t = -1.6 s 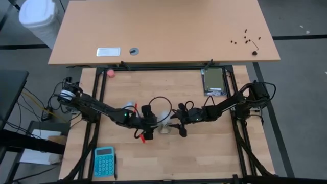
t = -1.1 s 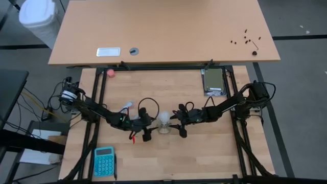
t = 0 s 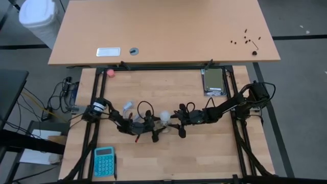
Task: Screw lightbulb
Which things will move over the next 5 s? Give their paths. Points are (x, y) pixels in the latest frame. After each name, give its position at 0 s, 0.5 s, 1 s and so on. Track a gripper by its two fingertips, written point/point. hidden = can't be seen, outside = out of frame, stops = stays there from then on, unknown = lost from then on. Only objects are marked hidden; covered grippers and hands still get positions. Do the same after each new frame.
robot's right gripper: (168, 125)/(169, 118) (168, 125)/(169, 118) (168, 124)/(169, 117) (172, 120)/(172, 113) (167, 113)/(167, 106) (164, 117)/(164, 110) (164, 122)/(165, 114) (162, 119)/(163, 112) (171, 125)/(172, 117) (174, 124)/(175, 116) (166, 129)/(166, 120)

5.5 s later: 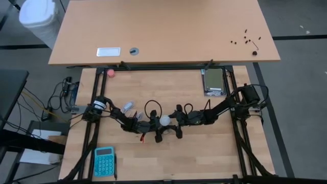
white light bulb: (165, 121) (165, 121) (165, 123) (166, 127) (166, 130) (165, 133) (164, 134) (169, 149) (183, 162) (192, 162) (189, 151)
round bulb socket: (166, 128) (166, 128) (166, 128) (166, 130) (166, 133) (166, 134) (166, 134) (166, 132) (165, 124) (164, 118) (163, 118)
robot's left gripper: (168, 122)/(169, 128) (168, 122)/(169, 128) (168, 122)/(169, 128) (168, 124)/(169, 130) (169, 128)/(169, 134) (170, 130)/(169, 136) (170, 130)/(169, 136) (170, 129)/(169, 135) (167, 115)/(169, 120) (167, 114)/(169, 119) (166, 108)/(170, 116)
robot's right gripper: (164, 125)/(165, 118) (165, 127)/(165, 119) (166, 127)/(164, 120) (168, 129)/(165, 122) (171, 131)/(167, 123) (170, 135)/(165, 127) (168, 132)/(164, 124) (168, 129)/(165, 121) (179, 112)/(181, 107) (182, 115)/(185, 110) (185, 123)/(187, 116)

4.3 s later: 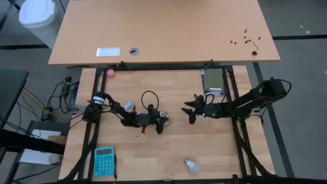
white light bulb: (193, 167) (190, 156) (188, 144) (180, 139) (171, 140) (168, 141) (169, 140) (169, 139) (170, 139) (173, 140) (174, 133)
robot's left gripper: (167, 113)/(169, 118) (166, 111)/(169, 118) (166, 110)/(170, 120) (170, 137)/(170, 148) (162, 145)/(164, 153) (163, 141)/(166, 148) (165, 140)/(168, 147) (166, 140)/(169, 147) (169, 138)/(171, 147) (172, 137)/(173, 146) (175, 131)/(175, 140)
robot's right gripper: (182, 109)/(184, 104) (183, 122)/(185, 116) (186, 126)/(187, 120) (188, 144)/(190, 137) (180, 147)/(182, 141) (174, 146)/(176, 139) (172, 145)/(174, 139) (171, 145)/(172, 139) (171, 146)/(172, 139) (172, 147)/(172, 140) (173, 142)/(174, 134)

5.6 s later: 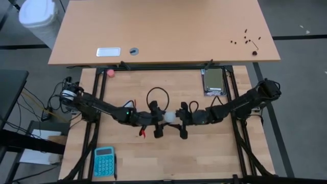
white light bulb: (170, 117) (163, 111) (161, 109) (164, 110) stops
robot's left gripper: (169, 113)/(171, 121) (166, 106)/(168, 114) (166, 106)/(168, 113) (168, 107)/(170, 115) (168, 109)/(171, 116) (168, 108)/(170, 116) (166, 108)/(169, 117) (164, 109)/(167, 119) (161, 110)/(165, 119) (157, 109)/(160, 119) (155, 110)/(158, 120)
robot's right gripper: (168, 125)/(169, 117) (166, 118)/(166, 111) (166, 116)/(166, 109) (166, 116)/(167, 109) (168, 118)/(168, 111) (168, 118)/(168, 111) (168, 118)/(168, 111) (169, 119)/(169, 112) (170, 119)/(171, 112) (172, 116)/(173, 109) (172, 119)/(174, 113)

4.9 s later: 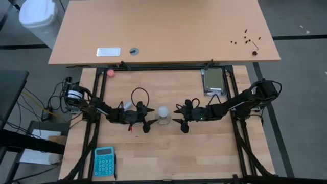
robot's left gripper: (155, 110)/(158, 120) (156, 109)/(159, 117) (161, 111)/(164, 120) (166, 110)/(168, 119) (166, 110)/(169, 118) (166, 111)/(168, 117) (167, 111)/(169, 117) (167, 111)/(169, 117) (167, 110)/(169, 117) (165, 109)/(168, 117) (162, 109)/(164, 117)
robot's right gripper: (172, 119)/(174, 112) (171, 116)/(172, 109) (171, 114)/(172, 107) (170, 114)/(172, 107) (170, 114)/(172, 107) (170, 116)/(171, 110) (169, 118)/(169, 111) stops

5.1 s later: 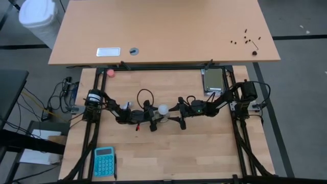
robot's left gripper: (162, 109)/(164, 117) (163, 110)/(165, 117) (163, 110)/(165, 116) (163, 110)/(165, 116) (163, 110)/(165, 116) (162, 108)/(165, 114) (163, 110)/(165, 115) (166, 113)/(168, 119) (170, 113)/(171, 119) stops
robot's right gripper: (168, 118)/(168, 111) (168, 118)/(168, 111) (168, 118)/(168, 111) (165, 116)/(165, 110) (166, 114)/(167, 107) (166, 117)/(166, 110) (170, 115)/(171, 108) (175, 115)/(175, 105) (172, 119)/(172, 107) (171, 121)/(170, 110) (173, 121)/(172, 109)

